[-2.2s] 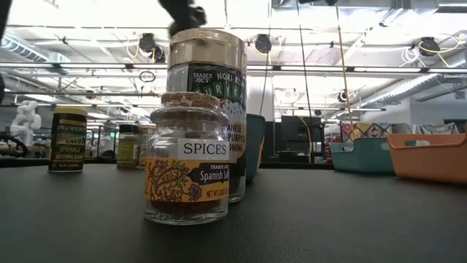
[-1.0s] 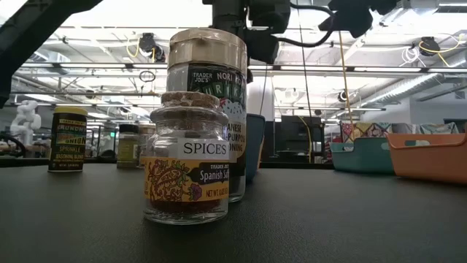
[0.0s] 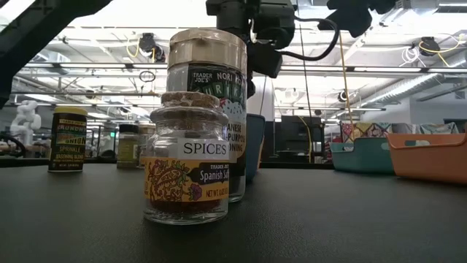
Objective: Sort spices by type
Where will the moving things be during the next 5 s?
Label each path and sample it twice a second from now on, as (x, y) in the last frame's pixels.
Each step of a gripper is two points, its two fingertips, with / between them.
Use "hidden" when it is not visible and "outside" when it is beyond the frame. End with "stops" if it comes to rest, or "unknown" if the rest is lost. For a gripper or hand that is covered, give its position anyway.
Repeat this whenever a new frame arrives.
left gripper: (228, 119)/(235, 123) (228, 86)/(235, 96) (180, 60)/(185, 49) (133, 67)/(138, 56) (88, 96)/(92, 99) (69, 105)/(73, 107) (75, 98)/(79, 97) (73, 104)/(77, 106) (69, 113)/(74, 115) (68, 119)/(74, 121) (71, 120)/(75, 122)
right gripper: (317, 28)/(328, 7) (317, 28)/(326, 7) (309, 30)/(317, 9) (297, 31)/(303, 9) (282, 30)/(287, 9) (282, 28)/(289, 5) stops

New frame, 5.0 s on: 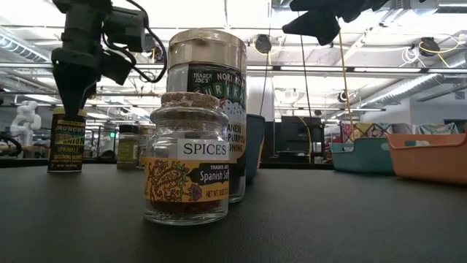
black seasoning jar with yellow lid: (68, 140) (69, 139) (114, 80) (169, 19) (233, 42) (229, 75) (224, 107) (224, 125) (225, 131) (226, 134) (226, 136)
left gripper: (71, 120)/(75, 122) (71, 120)/(76, 122) (108, 57)/(107, 60) (148, 0)/(146, 13) (216, 16)/(210, 25) (215, 52)/(213, 59) (215, 88)/(217, 94) (216, 103)/(220, 108) (216, 106)/(221, 111) stops
right gripper: (282, 29)/(290, 7) (282, 29)/(290, 7) (282, 28)/(290, 7) (282, 28)/(289, 5) (282, 28)/(289, 5) (282, 28)/(289, 6) (282, 28)/(290, 6) (282, 29)/(290, 7) (283, 32)/(292, 10) (285, 35)/(294, 14) (285, 37)/(295, 16)

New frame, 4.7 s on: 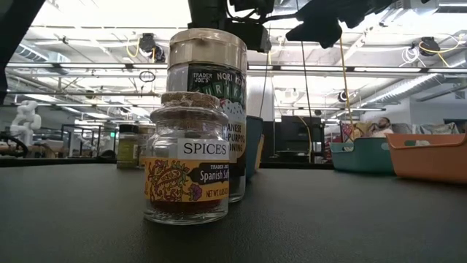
left gripper: (217, 109)/(222, 115) (210, 77)/(216, 81) (200, 14)/(204, 11) outside outside outside outside outside outside outside outside
right gripper: (286, 37)/(295, 16) (282, 33)/(290, 12) (274, 26)/(280, 4) (260, 19)/(263, 2) (246, 11)/(246, 1) (238, 8)/(237, 0) (239, 10)/(238, 0) (239, 10)/(238, 0) (239, 10)/(238, 0) (246, 11)/(246, 1) (270, 13)/(275, 3)

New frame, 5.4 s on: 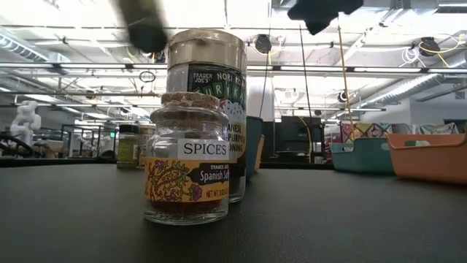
left gripper: outside outside (207, 91)/(212, 97) (207, 101)/(212, 105) (207, 107)/(212, 111) (210, 92)/(215, 99) (215, 41)/(220, 44) (172, 17)/(176, 13) (154, 48)/(153, 37) (152, 41)/(153, 35) (162, 46)/(153, 35)
right gripper: (288, 15)/(296, 4) (295, 20)/(303, 7) (301, 24)/(309, 9) (304, 26)/(311, 10) (303, 26)/(311, 10) (302, 26)/(311, 9) (303, 26)/(312, 10) (301, 30)/(309, 22) (280, 29)/(290, 22) (289, 21)/(280, 6) (251, 4)/(247, 0)

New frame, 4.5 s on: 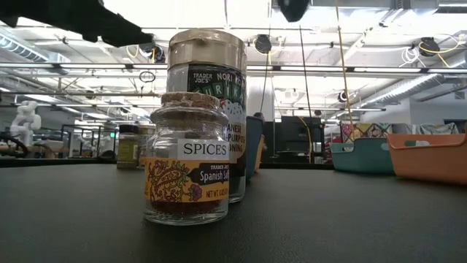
nori furikake jar with beige lid: (207, 117) (207, 117) (207, 117) (207, 117) (207, 117) (218, 103) (268, 52) (367, 28) (421, 83) (426, 120) (428, 137)
left gripper: (152, 41)/(153, 35) (162, 46)/(153, 35) (162, 46)/(153, 35) (162, 47)/(153, 36) (161, 49)/(153, 36) stops
right gripper: (289, 21)/(280, 6) (251, 4)/(247, 0) (222, 17)/(227, 12) (193, 30)/(207, 24) (195, 65)/(197, 53) (210, 56)/(212, 50) (264, 22)/(269, 20) (360, 14)/(371, 13) (406, 75)/(427, 72) (410, 110)/(430, 108) (409, 125)/(428, 123)

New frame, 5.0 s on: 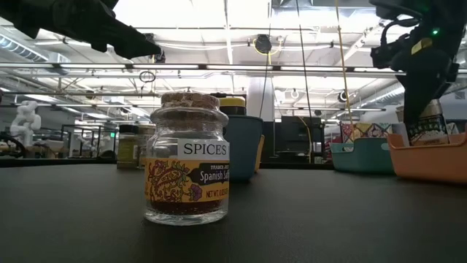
left gripper: (161, 52)/(153, 37) (161, 52)/(153, 37) (161, 52)/(153, 37) (161, 53)/(153, 38) (161, 54)/(153, 39) (138, 51)/(150, 45) (140, 98)/(153, 94) (140, 115)/(151, 114) (142, 121)/(151, 120) stops
right gripper: (409, 125)/(428, 123) (409, 124)/(428, 117) (398, 109)/(407, 107) (320, 69)/(323, 65) (241, 29)/(238, 24) (234, 41)/(232, 11) (230, 34)/(229, 4) (229, 28)/(233, 0) (226, 26)/(229, 0) stops

